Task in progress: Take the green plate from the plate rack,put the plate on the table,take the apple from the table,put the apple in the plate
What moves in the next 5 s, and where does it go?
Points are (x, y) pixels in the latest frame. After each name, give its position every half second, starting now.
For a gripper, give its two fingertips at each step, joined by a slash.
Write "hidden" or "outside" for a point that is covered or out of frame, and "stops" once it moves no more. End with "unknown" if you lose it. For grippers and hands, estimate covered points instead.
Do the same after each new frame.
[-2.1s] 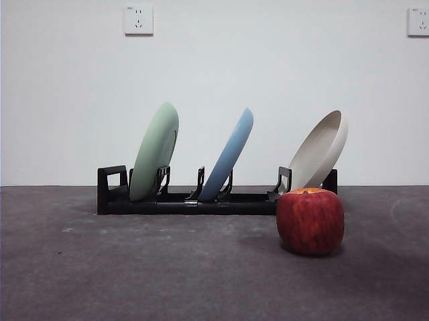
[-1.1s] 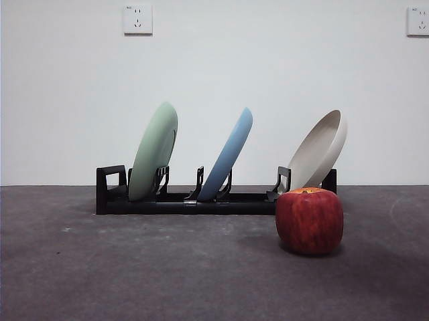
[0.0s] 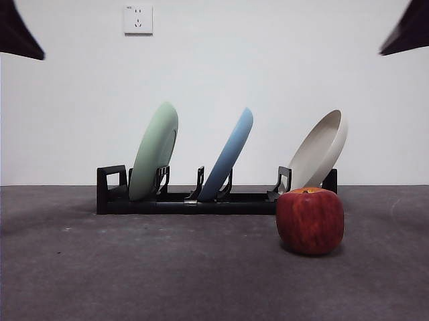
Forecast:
green plate: (154, 151) (154, 151) (154, 151) (155, 148) (155, 116) (156, 98) (161, 151) (167, 235) (167, 230) (170, 241) (170, 241)
left gripper: (42, 60)/(45, 56) (94, 78)/(112, 67) (147, 95)/(165, 84) (161, 112)/(175, 106) (174, 75)/(179, 76) (187, 61)/(192, 64) (205, 131)/(211, 138) (212, 234)/(222, 243) (186, 175)/(223, 204) outside outside
right gripper: (379, 52)/(382, 55) (347, 52)/(373, 74) (346, 51)/(375, 76) (347, 55)/(376, 79) (351, 60)/(381, 84) (355, 64)/(386, 86) (360, 65)/(391, 87) (356, 65)/(390, 89) (319, 77)/(374, 113) (279, 156)/(344, 174) (278, 220)/(345, 223)

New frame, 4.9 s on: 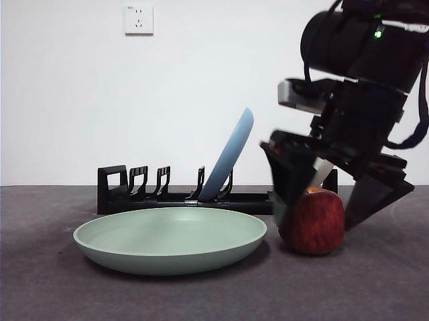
red apple: (310, 221) (302, 182) (169, 119) (174, 214) (167, 216) stops
left gripper: outside outside outside outside outside outside outside (49, 51)/(54, 46) (19, 103)/(25, 97) (12, 104)/(19, 98) outside
right gripper: (279, 225)/(347, 229) (271, 189)/(332, 179) (137, 120)/(197, 132) (144, 225)/(205, 219) (147, 197)/(215, 199) (196, 53)/(252, 74) outside (353, 37)/(356, 42) (353, 85)/(356, 92) stops

